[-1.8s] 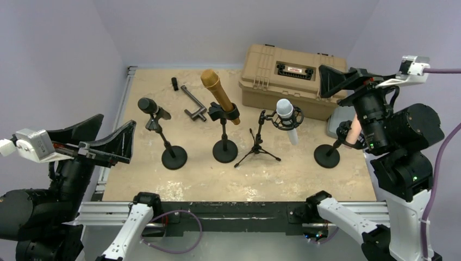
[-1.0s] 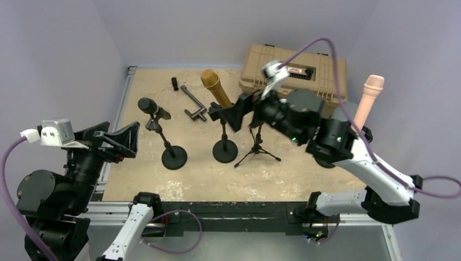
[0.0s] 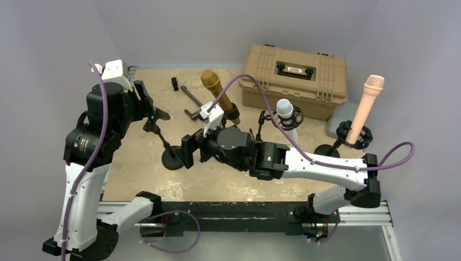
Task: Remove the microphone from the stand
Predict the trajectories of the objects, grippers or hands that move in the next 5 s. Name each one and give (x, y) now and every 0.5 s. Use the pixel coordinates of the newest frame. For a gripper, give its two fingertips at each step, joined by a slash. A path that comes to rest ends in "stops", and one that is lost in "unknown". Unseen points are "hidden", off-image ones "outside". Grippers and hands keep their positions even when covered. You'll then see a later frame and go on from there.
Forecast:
black microphone: (153, 109) (153, 109) (153, 109) (153, 109) (155, 108) (159, 109) (163, 114) (166, 118) stops
black round-base stand with spring clip: (168, 146) (168, 146) (168, 146) (168, 146) (169, 146) (172, 149) (178, 150) (183, 151) stops
robot's left gripper: (133, 103)/(150, 100) (135, 106)/(155, 101) (100, 106)/(130, 95) (67, 127)/(99, 113) (69, 131)/(101, 118) (82, 130)/(113, 120) (105, 131)/(134, 127) (139, 125)/(164, 133) (154, 109)/(177, 120) (160, 108)/(178, 117) (163, 109)/(179, 117)
robot's right gripper: (174, 150)/(196, 133) (166, 147)/(188, 131) (152, 138)/(179, 127) (139, 132)/(167, 125) (148, 124)/(169, 119) (157, 128)/(167, 122) (158, 127)/(169, 111) (166, 142)/(180, 121) (171, 144)/(186, 125) (171, 139)/(189, 124) (172, 136)/(190, 122)

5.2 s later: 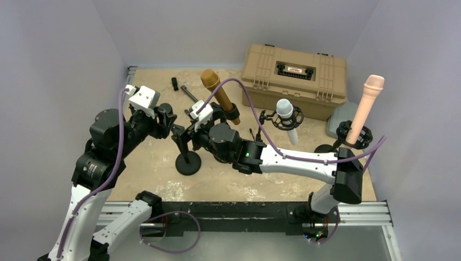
black microphone: (167, 118) (166, 118) (164, 117) (151, 114) (129, 117) (137, 122) (157, 126) (167, 128) (170, 129) stops
robot's left gripper: (164, 108)/(176, 114) (162, 108)/(174, 114) (161, 108)/(173, 113) (146, 104)/(160, 107) (117, 100)/(131, 98) (131, 103)/(141, 101) (155, 109)/(163, 106) (168, 113)/(177, 112) (165, 114)/(177, 112) (164, 113)/(177, 111) (142, 97)/(158, 92)
robot's right gripper: (173, 136)/(190, 121) (168, 134)/(183, 120) (171, 133)/(177, 128) (173, 132)/(179, 127) (167, 139)/(186, 123) (171, 142)/(190, 119) (184, 155)/(197, 128) (185, 158)/(197, 131) (184, 161)/(196, 134) (183, 160)/(197, 134) (196, 149)/(216, 130)

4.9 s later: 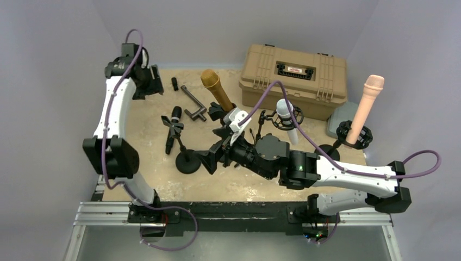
gold microphone: (219, 94) (219, 94) (219, 94) (219, 94) (219, 94) (219, 94) hidden hidden hidden (215, 103) (216, 102)
robot's left gripper: (146, 98)/(161, 94) (152, 85)/(169, 85) (185, 93)/(202, 93) (198, 93)/(220, 91) (204, 92)/(227, 89) (166, 97)/(190, 100) (157, 114)/(181, 125) (161, 121)/(183, 132) (170, 127)/(191, 141) (192, 123)/(210, 143) (205, 119)/(223, 136)
robot's right gripper: (194, 151)/(213, 130) (209, 140)/(232, 126) (221, 135)/(244, 123) (223, 135)/(246, 124) (224, 135)/(248, 124) (215, 107)/(243, 98) (205, 94)/(223, 85) (219, 91)/(228, 87) (209, 100)/(216, 93) stops

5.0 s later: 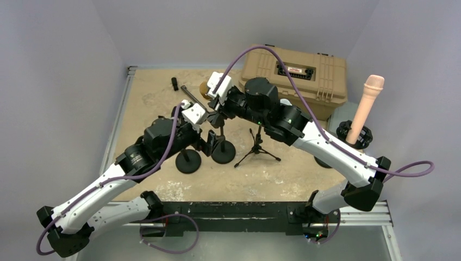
gold microphone: (216, 102) (217, 102) (219, 99) (221, 96) (224, 93) (227, 91) (225, 93) (226, 91) (229, 80) (258, 70) (241, 83)
black round-base stand with ring clamp: (222, 137) (222, 137) (224, 135) (226, 131) (228, 127) (226, 126) (226, 129) (224, 131) (223, 134) (220, 138) (220, 138)
robot's left gripper: (205, 119)/(223, 136) (206, 117)/(222, 131) (210, 117)/(224, 129) (217, 124)/(218, 124) (219, 125)/(220, 126) (211, 110)/(227, 127) (217, 109)/(230, 122) (219, 112)/(225, 117) (216, 116)/(224, 123) (209, 115)/(226, 130) (195, 107)/(214, 122)
robot's right gripper: (210, 102)/(214, 93) (210, 101)/(215, 92) (212, 100)/(216, 91) (213, 97)/(218, 88) (218, 88)/(224, 80) (218, 89)/(224, 81) (216, 93)/(222, 84) (215, 93)/(220, 84) (216, 81)/(224, 74) (243, 69)/(252, 62) (230, 81)/(237, 75)

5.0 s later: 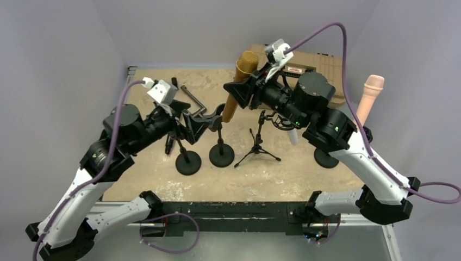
gold microphone: (240, 84) (221, 96) (200, 106) (189, 111) (162, 102) (127, 92) (144, 109) (158, 118) (159, 123) (158, 127) (159, 128)
robot's left gripper: (191, 105)/(211, 121) (173, 112)/(189, 128) (182, 120)/(195, 133) (190, 124)/(195, 129) (162, 119)/(169, 122) (126, 102)/(134, 100) (144, 120)/(150, 118) (158, 124)/(163, 122) (157, 130)/(163, 129) (158, 134)/(163, 133) (156, 134)/(166, 132)
robot's right gripper: (226, 83)/(234, 78) (211, 91)/(217, 87) (184, 102)/(187, 98) (179, 112)/(180, 108) (191, 103)/(205, 92) (220, 102)/(236, 90) (224, 110)/(239, 99) (225, 116)/(240, 104) (227, 119)/(240, 108) (221, 119)/(234, 108) (220, 119)/(233, 109)

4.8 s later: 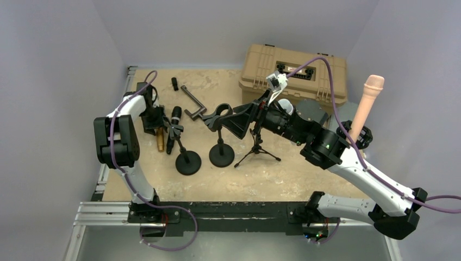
robot's left gripper: (156, 134)/(166, 132) (154, 130)/(165, 128) (147, 119)/(160, 115) (143, 110)/(157, 106) (144, 109)/(158, 105) stops
robot's right gripper: (220, 119)/(233, 109) (218, 119)/(232, 109) (216, 117)/(234, 112) (211, 119)/(230, 118) (217, 114)/(232, 115) (211, 121)/(223, 123) (213, 124)/(223, 126) (217, 128)/(226, 131) (216, 134)/(225, 136) (213, 126)/(235, 122) (239, 113)/(263, 107)

